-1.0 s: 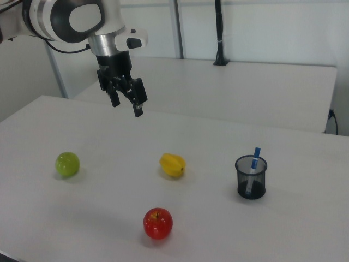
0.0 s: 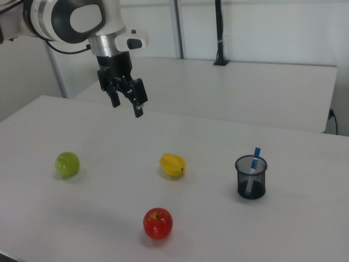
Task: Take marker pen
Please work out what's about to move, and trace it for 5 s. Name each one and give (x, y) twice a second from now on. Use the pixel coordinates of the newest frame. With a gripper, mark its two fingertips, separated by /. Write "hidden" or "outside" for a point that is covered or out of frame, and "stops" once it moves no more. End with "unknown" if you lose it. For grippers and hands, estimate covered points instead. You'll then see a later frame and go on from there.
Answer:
blue and white marker pen: (253, 171) (253, 171) (253, 171) (253, 171) (253, 171) (253, 171) (253, 171) (253, 171) (254, 171) (250, 161) (236, 137)
gripper: (140, 116)/(119, 107) (146, 112)/(125, 104) (169, 120)/(148, 111) (205, 127)/(186, 118) (249, 138)/(229, 127) (264, 148)/(244, 137) (270, 154)/(251, 146) (267, 157)/(257, 153) (265, 155)/(260, 153) (267, 148)/(263, 146) (270, 108)/(265, 106)

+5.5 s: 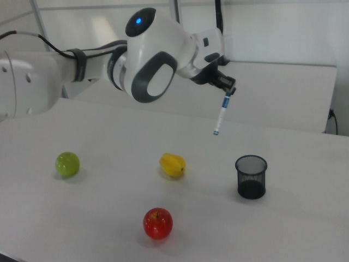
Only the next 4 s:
blue and white marker pen: (222, 112) (170, 128) (125, 144) (115, 161) (116, 172) (118, 182) (118, 186) stops
gripper: (233, 91)/(229, 90) (170, 104)/(166, 102) (139, 129)/(135, 128) (129, 147)/(125, 146) (127, 165)/(124, 163) (130, 174)/(127, 173) (139, 168)/(121, 163) (140, 141)/(120, 133) (134, 128)/(113, 119)

